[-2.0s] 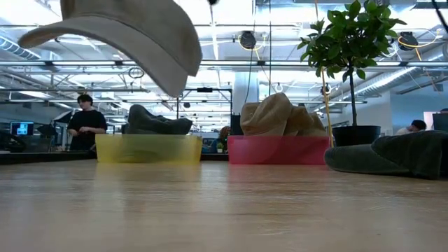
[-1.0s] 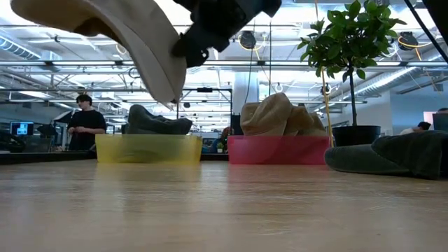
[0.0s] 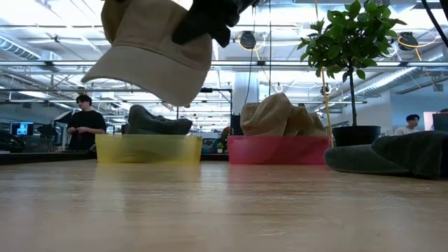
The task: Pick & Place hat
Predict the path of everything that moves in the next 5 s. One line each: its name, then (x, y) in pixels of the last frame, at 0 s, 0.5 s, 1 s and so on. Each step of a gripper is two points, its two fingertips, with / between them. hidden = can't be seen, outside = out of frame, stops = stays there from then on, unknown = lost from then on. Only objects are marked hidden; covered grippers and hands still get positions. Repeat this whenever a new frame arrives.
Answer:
beige baseball cap: (152, 48) (170, 53) (194, 60) (239, 92) (261, 114) (266, 123) stops
robot's left gripper: (134, 15)/(129, 5) outside (104, 26)/(104, 25) (96, 71)/(96, 71) (113, 65)/(113, 65) (124, 59)/(125, 58) (124, 59)/(125, 59) (124, 59)/(125, 58) (124, 60)/(125, 59) (134, 51)/(135, 50) (156, 62)/(156, 61)
robot's right gripper: (175, 46)/(175, 47) (182, 49)/(182, 49) (205, 54)/(205, 54) (239, 79)/(239, 79) (263, 105)/(263, 105) (264, 122)/(264, 122) (260, 129)/(261, 129) (257, 109)/(268, 110) (280, 65)/(295, 71) (317, 81)/(322, 84) (345, 74)/(345, 74)

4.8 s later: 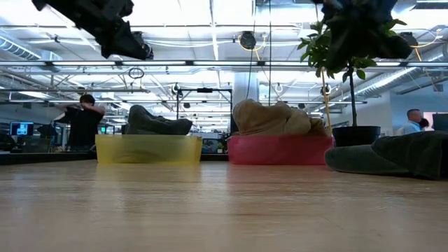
dark grey baseball cap: (402, 155) (402, 155) (402, 155) (402, 155) (402, 155) (393, 154) (376, 154) (341, 140) (296, 125) (225, 118) (206, 132)
robot's left gripper: (148, 57)/(148, 56) (160, 64)/(160, 64) (160, 65)/(161, 64) (160, 65)/(161, 64) (163, 58)/(163, 56) (163, 56)/(164, 54) (164, 55)/(165, 53) (164, 55)/(165, 53) (165, 54)/(165, 53) (164, 52)/(165, 51) (159, 55)/(159, 53)
robot's right gripper: (327, 76)/(327, 76) (432, 80)/(433, 80) outside outside outside (442, 152)/outside (396, 132)/(426, 158) (375, 146)/(377, 147) (300, 82)/(301, 82) (227, 70)/(227, 70) (265, 119)/(265, 119)

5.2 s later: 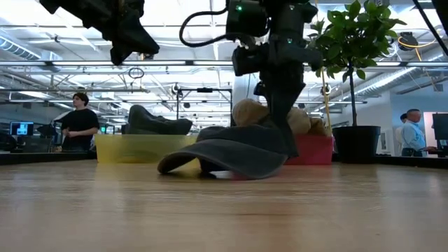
dark grey baseball cap: (230, 150) (216, 143) (209, 115) (207, 114) (199, 107) (179, 104) (160, 101) (162, 117) stops
robot's left gripper: (160, 52)/(161, 51) (172, 80)/(173, 74) (189, 92)/(193, 72) (193, 92)/(192, 71) (199, 74)/(199, 73) (181, 57)/(181, 57) (164, 69)/(164, 69) (163, 99)/(163, 99) (151, 111)/(156, 109) (152, 93)/(164, 87) (146, 61)/(149, 59)
robot's right gripper: (277, 132)/(276, 132) (258, 123)/(257, 124) (238, 83)/(238, 83) (235, 80)/(234, 80) (231, 78)/(231, 77) (230, 79)/(233, 82) (230, 102)/(237, 104) (233, 106)/(240, 108) (225, 100)/(233, 102) stops

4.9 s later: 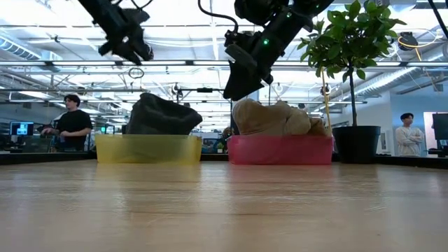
robot's left gripper: (143, 68)/(151, 63) (142, 57)/(142, 57) (145, 29)/(145, 29) (104, 41)/(104, 41) (96, 53)/(96, 53) (101, 55)/(100, 55) stops
robot's right gripper: (225, 100)/(233, 102) (228, 103)/(235, 104) (229, 103)/(236, 104) (223, 98)/(231, 100) (223, 98)/(232, 101) (222, 97)/(231, 101) (242, 111)/(242, 111) (311, 117)/(311, 117) (351, 78)/(351, 78) (358, 40)/(358, 40) (357, 79)/(357, 79)

